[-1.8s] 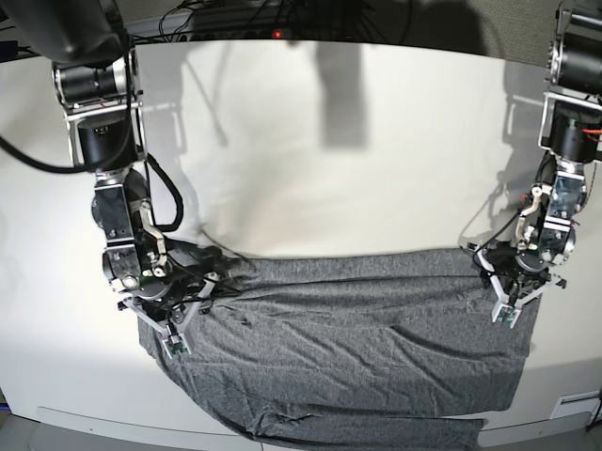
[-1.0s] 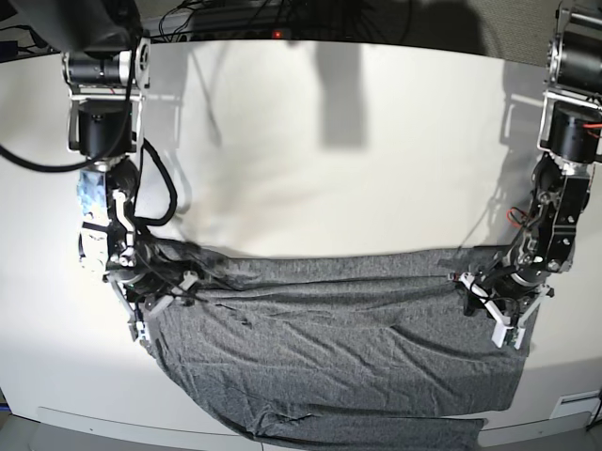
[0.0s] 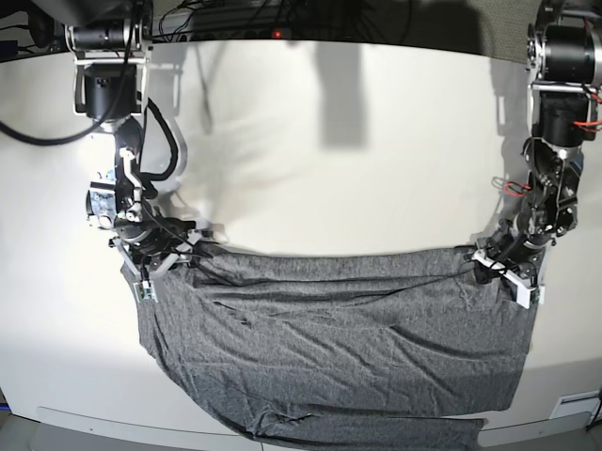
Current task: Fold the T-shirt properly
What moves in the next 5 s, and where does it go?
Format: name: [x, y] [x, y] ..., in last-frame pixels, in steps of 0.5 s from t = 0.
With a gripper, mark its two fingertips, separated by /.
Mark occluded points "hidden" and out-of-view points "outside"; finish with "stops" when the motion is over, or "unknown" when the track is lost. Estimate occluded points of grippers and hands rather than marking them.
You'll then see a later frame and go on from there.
grey long-sleeved T-shirt: [337, 337] [334, 329] [333, 327] [332, 326] [333, 313] [333, 269] [315, 210] [317, 200] [317, 200] [319, 198] [321, 196]
robot's left gripper: [484, 265]/[467, 267] [490, 223]/[472, 221] [509, 277]/[490, 276] [507, 250]/[488, 249] [516, 218]/[499, 216] [510, 160]/[491, 154] [497, 93]/[477, 84] [501, 80]/[481, 70] [504, 81]/[484, 71] [516, 83]/[497, 72] [513, 102]/[493, 92]
robot's right gripper: [203, 258]/[186, 260] [185, 224]/[168, 228] [183, 224]/[165, 229] [184, 222]/[167, 226] [189, 197]/[172, 202] [188, 131]/[171, 139] [140, 82]/[121, 89] [140, 72]/[121, 80] [118, 79]/[100, 88] stops

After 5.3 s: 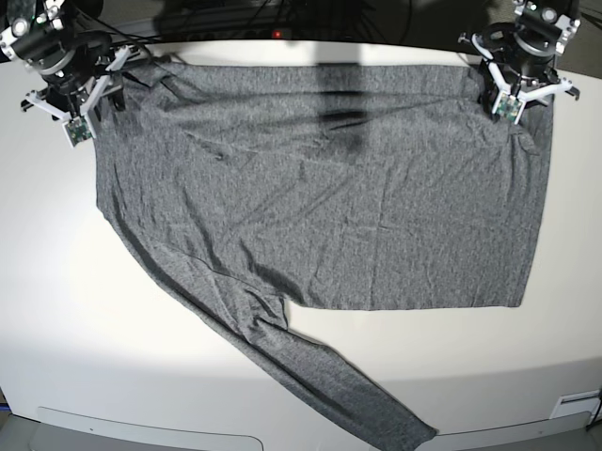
robot's left gripper: [511, 108]/[491, 97] [524, 145]/[504, 133] [543, 184]/[502, 168] [527, 192]/[483, 178] [537, 277]/[487, 268] [565, 400]/[510, 402] outside outside outside [542, 357]/[512, 354] [532, 309]/[502, 302]
robot's right gripper: [122, 109]/[103, 120] [131, 136]/[110, 147] [153, 173]/[119, 185] [171, 185]/[124, 199] [177, 285]/[129, 292] [164, 424]/[112, 422] outside outside outside [252, 431]/[205, 444] [240, 318]/[200, 334]

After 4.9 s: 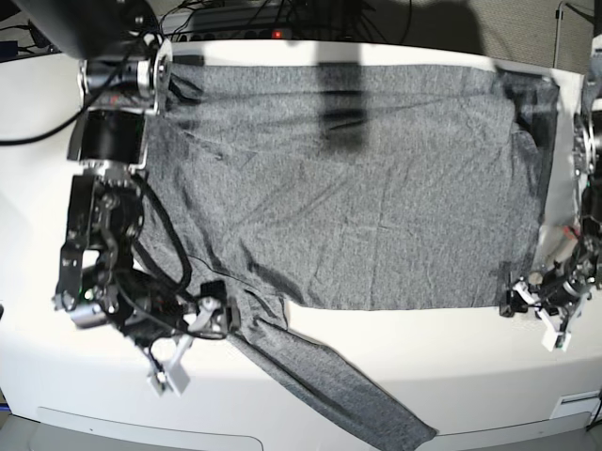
robot's left gripper: [533, 313]/[502, 309] [525, 289]/[496, 282] [517, 271]/[489, 269] [502, 246]/[474, 242] [491, 219]/[462, 205] [478, 240]/[449, 221] [540, 284]/[509, 269] [494, 267]/[463, 264] [513, 282]/[482, 284] [511, 298]/[481, 303] [517, 283]/[488, 299]
robot's right gripper: [236, 330]/[194, 345] [244, 311]/[202, 331] [219, 318]/[175, 336] [179, 331]/[136, 339] stops

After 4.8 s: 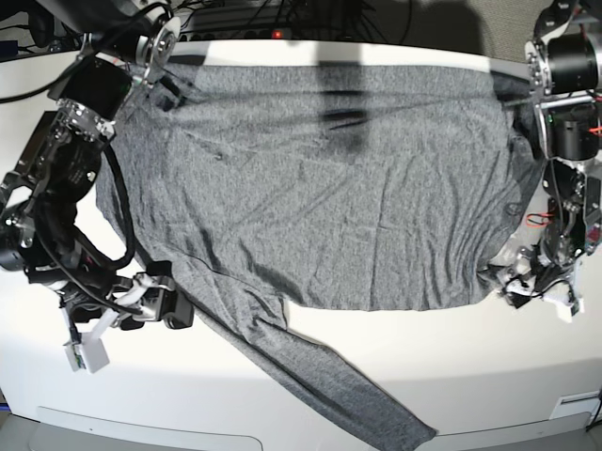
robot's left gripper: [532, 284]/[503, 299] [514, 272]/[482, 286] [504, 268]/[503, 269] [503, 268]/[502, 268] [490, 270]/[488, 270] [489, 268]/[488, 268] [489, 268]/[488, 268] [489, 268]/[488, 268] [489, 275]/[488, 275] [495, 274]/[494, 275] [502, 276]/[501, 276]
robot's right gripper: [179, 331]/[136, 339] [179, 330]/[136, 339] [179, 330]/[136, 339] [169, 331]/[127, 336] [179, 336]/[144, 336] [204, 312]/[170, 327] [190, 301]/[154, 307] [181, 291]/[169, 293] [166, 298]/[154, 300] [161, 297]/[160, 297] [172, 306]/[155, 308]

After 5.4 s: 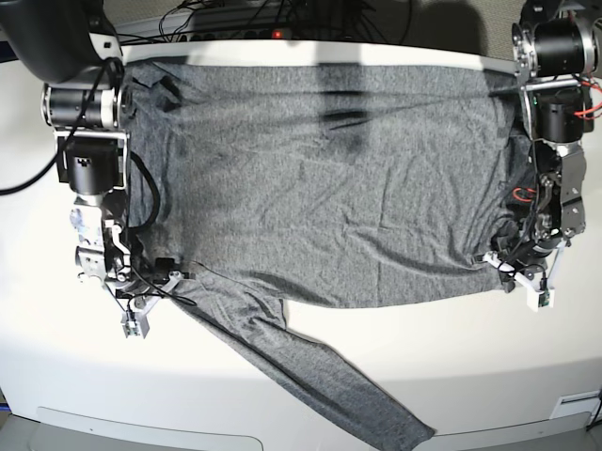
grey long-sleeved T-shirt: [321, 194] [322, 196] [326, 197] [317, 191] [306, 183] [295, 174] [293, 171] stops
robot's left gripper: [502, 276]/[501, 277] [504, 285]/[503, 285] [508, 301]/[507, 301] [538, 277]/[537, 277] [537, 217]/[535, 217] [536, 198]/[535, 197] [523, 138]/[522, 137] [529, 125]/[523, 122] [557, 139]/[538, 131] [549, 258]/[527, 253] [516, 312]/[493, 308]
robot's right gripper: [175, 292]/[161, 293] [168, 311]/[168, 311] [178, 281]/[177, 281] [142, 270]/[141, 271] [108, 214]/[107, 214] [99, 167]/[98, 167] [99, 141]/[98, 142] [121, 122]/[98, 129] [127, 139]/[101, 146] [139, 247]/[112, 252] [159, 334]/[134, 334]

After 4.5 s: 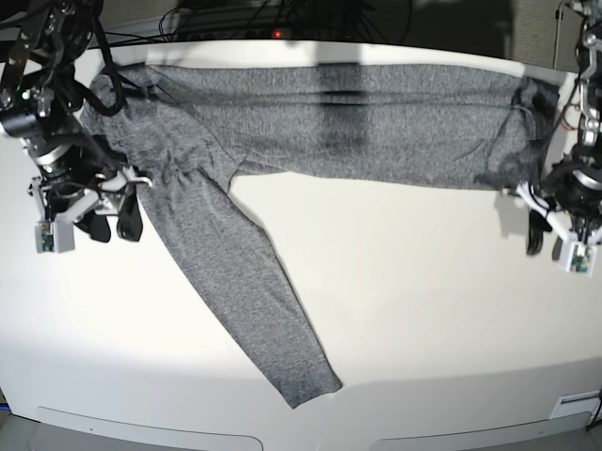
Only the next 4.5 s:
grey long-sleeved T-shirt: [293, 168] [293, 168] [293, 168] [293, 168] [303, 159] [313, 146] stops
robot's left gripper: [549, 258]/[527, 253] [516, 312]/[493, 308] [514, 299]/[491, 295] [513, 296]/[491, 292] [513, 296]/[491, 292] [514, 296]/[491, 292] [514, 296]/[491, 292] [492, 291]/[471, 287] [367, 309]/[345, 301] [365, 293]/[332, 283]
robot's right gripper: [139, 247]/[112, 252] [159, 334]/[134, 334] [269, 358]/[269, 358] [267, 326]/[267, 326] [331, 273]/[331, 273] [419, 157]/[419, 157] [400, 175]/[385, 193] [294, 277]/[272, 287] [109, 268]/[88, 268] [60, 237]/[40, 234]

